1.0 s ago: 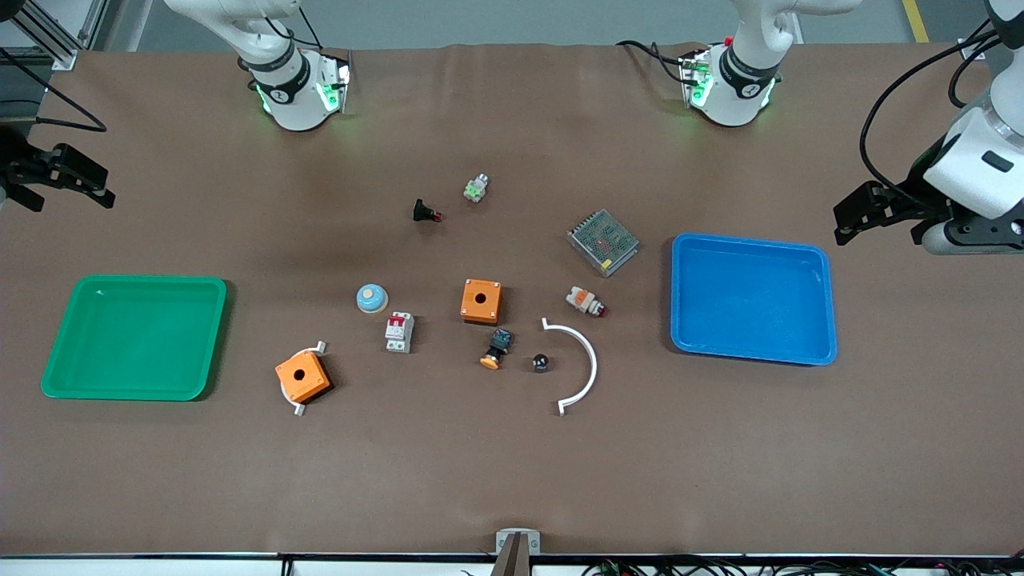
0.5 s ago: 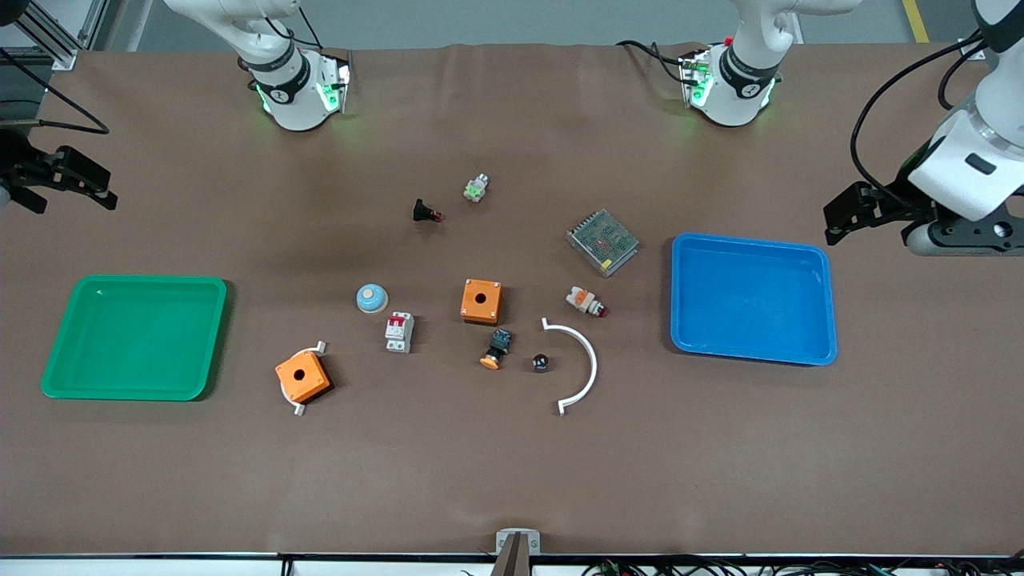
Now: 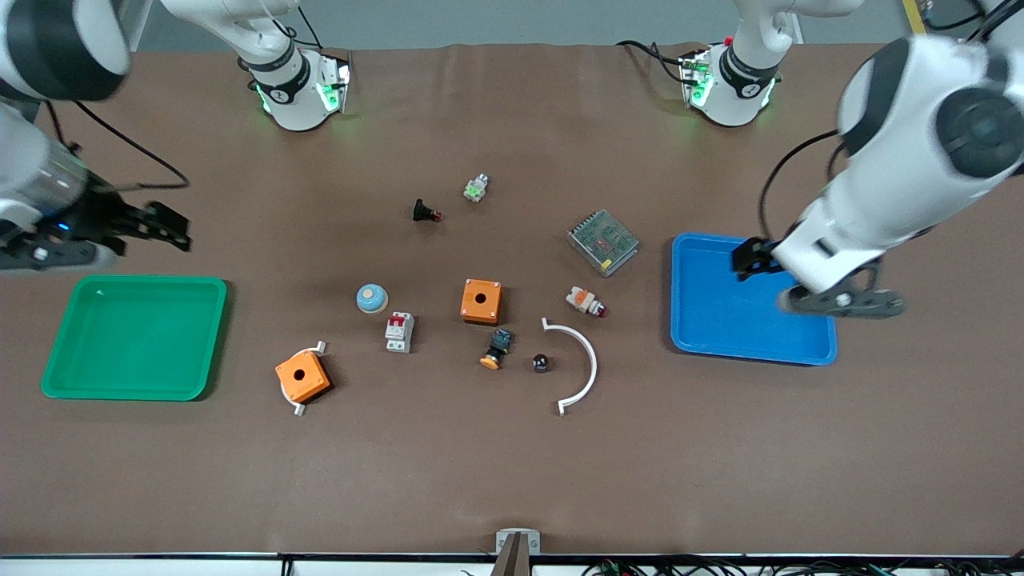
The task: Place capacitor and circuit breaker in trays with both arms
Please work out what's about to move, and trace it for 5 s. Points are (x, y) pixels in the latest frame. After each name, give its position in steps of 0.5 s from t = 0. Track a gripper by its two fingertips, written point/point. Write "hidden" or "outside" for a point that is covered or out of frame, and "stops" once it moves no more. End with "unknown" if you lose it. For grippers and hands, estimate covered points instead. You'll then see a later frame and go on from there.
white and red circuit breaker: (400, 331) (400, 331) (400, 331) (400, 331) (400, 331) (387, 333) (361, 336) (264, 334) (167, 333) stops
small black capacitor: (541, 363) (541, 363) (541, 363) hidden hidden hidden hidden hidden (750, 302) (740, 295) (739, 298)
robot's left gripper: (743, 276)/(805, 280) (609, 323)/(660, 327) (535, 356)/(579, 360) (517, 358)/(559, 363) (522, 361)/(550, 364) (528, 366)/(544, 367) (584, 392)/(601, 391) (710, 349)/(727, 346) (746, 310)/(762, 308) (735, 300)/(750, 297) (728, 308)/(755, 304)
robot's right gripper: (124, 248)/(184, 244) (238, 288)/(292, 289) (322, 325)/(366, 327) (363, 332)/(400, 335) (380, 333)/(413, 335) (388, 335)/(406, 336) (348, 335)/(367, 335) (201, 327)/(221, 324) (136, 337)/(156, 332) (152, 342)/(169, 336) (128, 349)/(169, 333)

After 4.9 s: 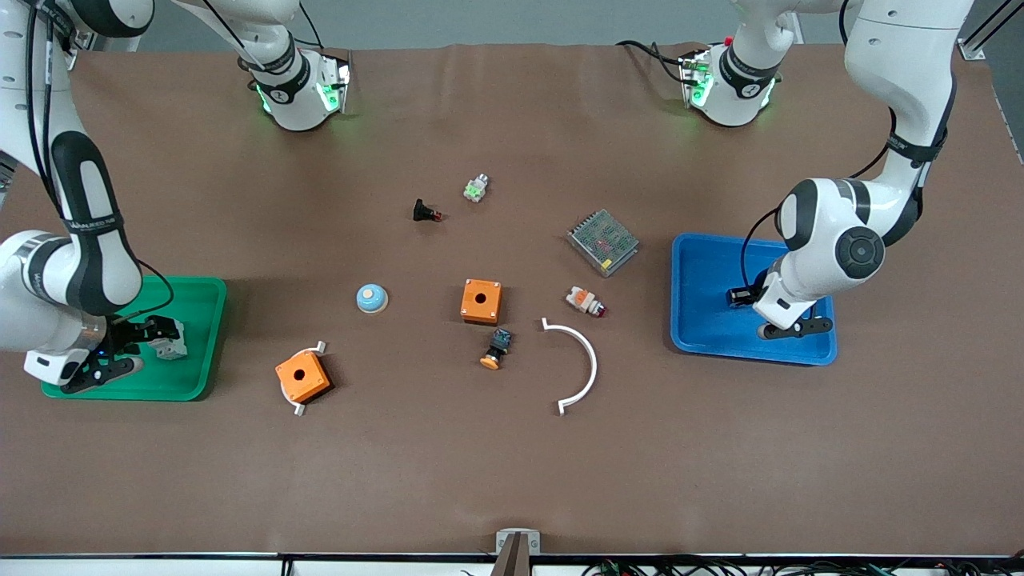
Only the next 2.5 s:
robot's left gripper: (731, 304)/(751, 301) (734, 330)/(780, 327) (778, 309)/(833, 307) (826, 277)/(889, 274) (852, 256)/(920, 253) (862, 247)/(932, 251)
robot's right gripper: (138, 348)/(174, 335) (105, 327)/(154, 318) (86, 281)/(143, 274) (56, 238)/(117, 230) (44, 207)/(108, 202) (48, 206)/(111, 200)

